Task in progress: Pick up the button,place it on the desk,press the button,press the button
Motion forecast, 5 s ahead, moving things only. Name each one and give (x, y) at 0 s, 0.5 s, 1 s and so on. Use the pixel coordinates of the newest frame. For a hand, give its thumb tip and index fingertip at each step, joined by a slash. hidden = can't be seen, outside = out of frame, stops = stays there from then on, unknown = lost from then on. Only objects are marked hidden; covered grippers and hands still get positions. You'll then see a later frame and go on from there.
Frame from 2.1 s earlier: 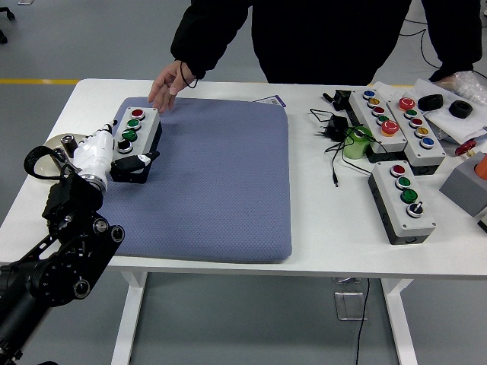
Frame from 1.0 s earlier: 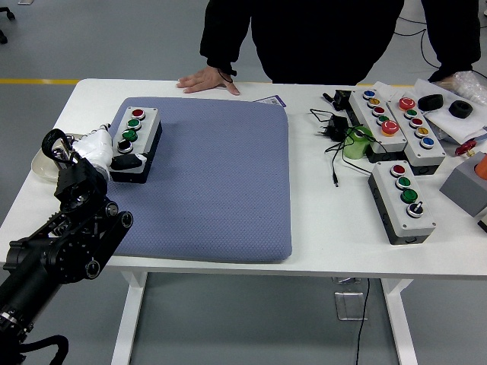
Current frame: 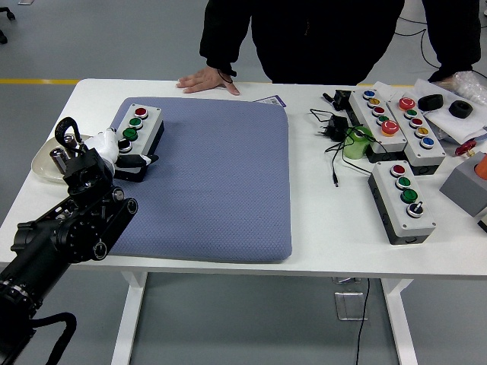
grey four-button control box: (138, 142) (137, 141) (139, 140) (149, 139) (167, 144) (186, 152) (193, 165) (200, 180) (192, 186) (187, 186) (186, 186)
left robot hand: (157, 157)/(116, 130) (150, 157)/(111, 131) (145, 155)/(110, 131) (153, 154)/(120, 128) (167, 160)/(138, 128) (179, 168)/(160, 131) (182, 182)/(171, 139) (186, 197)/(182, 151) (178, 202)/(176, 156) (174, 201)/(176, 154) (178, 180)/(188, 126)

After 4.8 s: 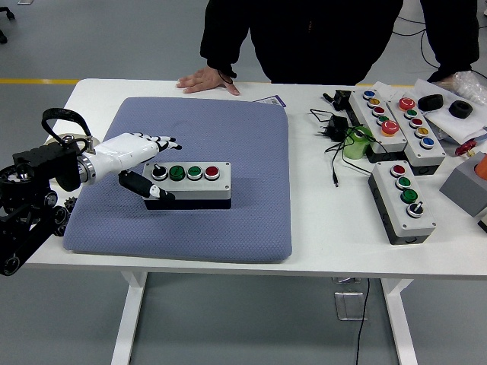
left robot hand: (174, 197)/(181, 148) (183, 154)/(199, 94) (196, 158)/(225, 130) (202, 185)/(230, 167) (190, 193)/(215, 173) (181, 188)/(204, 170) (175, 185)/(197, 170) (177, 183)/(199, 169) (184, 179)/(206, 165) (191, 180)/(214, 168) (189, 186)/(214, 176)
human hand on the right: (432, 84)/(455, 88) (432, 84)/(455, 88) (432, 84)/(455, 88) (432, 84)/(455, 88) (432, 84)/(455, 88) (432, 84)/(455, 88) (432, 84)/(455, 88) (432, 84)/(455, 88) (429, 83)/(454, 86) (395, 82)/(415, 84) (358, 68)/(356, 78)

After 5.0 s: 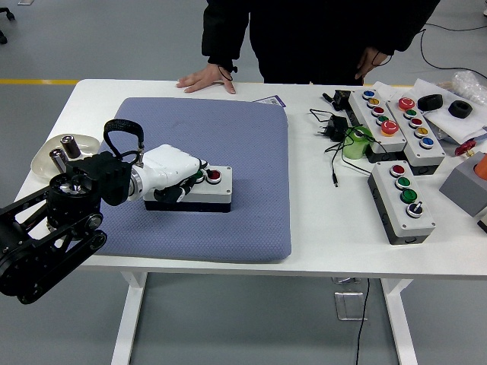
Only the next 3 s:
grey four-button control box: (187, 188) (186, 186) (186, 186) (181, 174) (153, 137) (128, 151) (119, 159)
left robot hand: (189, 186)/(214, 176) (187, 154)/(209, 138) (194, 103)/(178, 53) (129, 89)/(149, 63) (120, 89)/(140, 66) stops
human hand on the left: (234, 93)/(185, 91) (219, 72)/(199, 84) (192, 44)/(186, 51) (199, 25)/(189, 32) (170, 30)/(159, 36) (164, 18)/(154, 24) (163, 17)/(154, 22)
human hand on the right: (358, 68)/(356, 78) (330, 50)/(338, 55) (246, 133)/(263, 161) (216, 146)/(212, 181) (166, 101)/(175, 130) (141, 116)/(147, 138) (135, 125)/(141, 146)

